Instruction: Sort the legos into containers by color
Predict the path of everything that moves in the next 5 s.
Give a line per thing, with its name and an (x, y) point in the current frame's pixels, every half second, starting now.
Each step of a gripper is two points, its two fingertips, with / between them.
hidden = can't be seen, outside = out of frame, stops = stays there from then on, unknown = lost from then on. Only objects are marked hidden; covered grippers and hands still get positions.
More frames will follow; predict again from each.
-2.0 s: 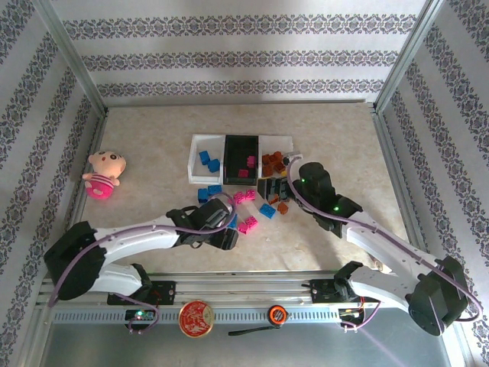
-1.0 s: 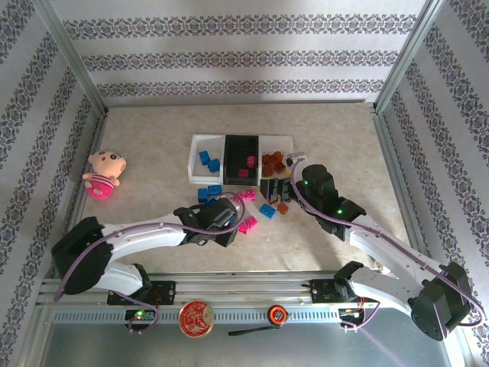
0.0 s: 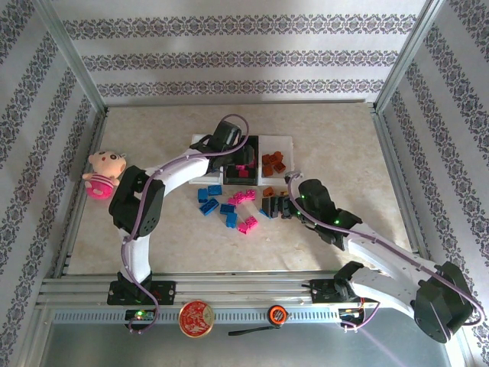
pink lego brick: (243, 228) (243, 228) (243, 228) hidden hidden hidden hidden hidden (238, 159) stops
robot's left gripper: (235, 155)/(249, 155) (223, 156)/(246, 156) (200, 190)/(221, 189) (194, 193)/(216, 191) (192, 194)/(215, 192) (186, 194)/(210, 193) (183, 201)/(207, 199) (185, 207)/(208, 206) (200, 211)/(220, 214) (200, 205)/(217, 209) (201, 201)/(216, 205)
robot's right gripper: (264, 200)/(283, 196) (249, 229)/(266, 220) (242, 238)/(254, 230) (235, 233)/(245, 226) (238, 232)/(243, 228) (241, 212)/(246, 210) (235, 164)/(239, 163) (230, 156)/(243, 155) (239, 172)/(253, 170) (244, 174)/(258, 172) (245, 174)/(259, 172)

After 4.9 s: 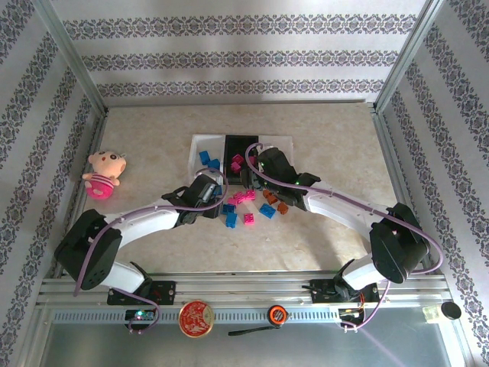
robot's left gripper: (201, 201)/(217, 204) (201, 206)/(216, 210) (206, 208)/(213, 210) (206, 181)/(213, 181) (207, 157)/(216, 156) (202, 153)/(227, 149) (196, 195)/(218, 193) (192, 200)/(213, 198) (189, 202)/(211, 200) (189, 204)/(211, 202) (191, 212)/(213, 212)
robot's right gripper: (245, 175)/(259, 172) (246, 175)/(260, 173) (249, 176)/(263, 174) (254, 181)/(268, 180) (258, 194)/(272, 192) (254, 216)/(268, 212) (246, 226)/(260, 220) (242, 222)/(254, 217) (249, 216)/(255, 213) (238, 170)/(244, 168) (233, 162)/(247, 158)

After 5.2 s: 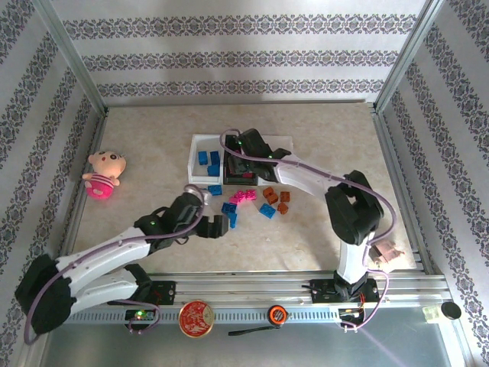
blue lego brick: (231, 220) hidden hidden hidden hidden hidden (215, 153) stops
robot's left gripper: (203, 219)/(226, 223) (222, 219)/(240, 227) (230, 220)/(239, 224) (216, 195)/(224, 196) (202, 162)/(209, 160) (202, 152)/(219, 149) (202, 171)/(226, 170) (194, 197)/(216, 196) (192, 199)/(215, 198) (191, 200)/(214, 199) (183, 203)/(207, 201)
robot's right gripper: (235, 162)/(250, 158) (252, 184)/(268, 179) (263, 198)/(279, 193) (267, 200)/(284, 196) (267, 201)/(284, 197) (263, 208)/(281, 203) (254, 210)/(270, 205) (251, 212)/(266, 207) (244, 222)/(260, 214) (248, 225)/(261, 216) (242, 218)/(248, 214)

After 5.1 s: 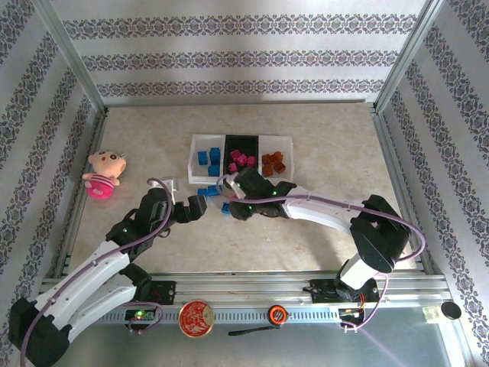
blue lego brick: (202, 195) (202, 195) (202, 195) (202, 195) hidden hidden hidden hidden (201, 166) stops
robot's left gripper: (178, 202)/(203, 200) (171, 206)/(196, 203) (174, 208)/(199, 205) (191, 205)/(210, 205) (196, 200)/(211, 201) (199, 196)/(207, 196) (199, 185)/(207, 185) (201, 160)/(208, 159) (198, 150)/(219, 146) (200, 187)/(223, 184) (194, 203)/(216, 199)
robot's right gripper: (234, 209)/(239, 205) (202, 164)/(208, 161) (198, 157)/(212, 153) (226, 180)/(241, 175) (236, 185)/(251, 181) (237, 186)/(253, 182) (241, 188)/(256, 184) (245, 189)/(260, 185) (257, 197)/(274, 194) (276, 208)/(292, 207) (277, 209)/(281, 209)

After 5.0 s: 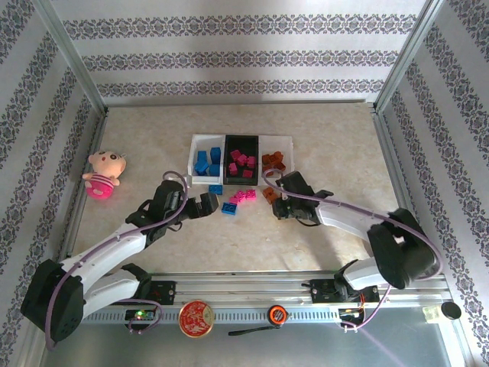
blue lego brick: (228, 208) (228, 208) (228, 208) (228, 208) hidden hidden hidden hidden (209, 148) stops
robot's left gripper: (194, 204)/(216, 200) (193, 209)/(215, 205) (192, 210)/(214, 206) (208, 209)/(230, 212) (220, 205)/(238, 211) (223, 209)/(234, 213) (203, 162)/(215, 162) (204, 145)/(220, 143) (206, 150)/(231, 148) (201, 186)/(224, 185) (197, 189)/(220, 188)
robot's right gripper: (276, 208)/(280, 208) (270, 164)/(274, 164) (263, 154)/(277, 154) (263, 160)/(280, 160) (268, 175)/(285, 175) (269, 175)/(287, 175) (270, 182)/(287, 181) (269, 191)/(286, 190) (274, 198)/(290, 198) (278, 191)/(292, 193) (283, 191)/(294, 193)

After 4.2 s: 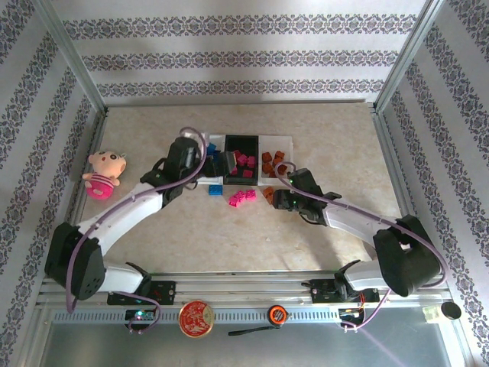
robot's left gripper: (208, 160)/(232, 159) (199, 187)/(222, 187) (195, 188)/(218, 187) (193, 190)/(217, 189) (191, 191)/(215, 190) (191, 196)/(215, 196) (189, 202)/(213, 202) (190, 204)/(213, 203) (190, 205)/(213, 204) stops
robot's right gripper: (277, 198)/(292, 199) (279, 191)/(291, 193) (285, 193)/(296, 195) (282, 198)/(292, 199) (280, 183)/(287, 183) (267, 157)/(278, 158) (260, 172)/(276, 170) (259, 208)/(275, 204) (261, 202)/(271, 201) (267, 189)/(274, 188) (268, 155)/(276, 156)

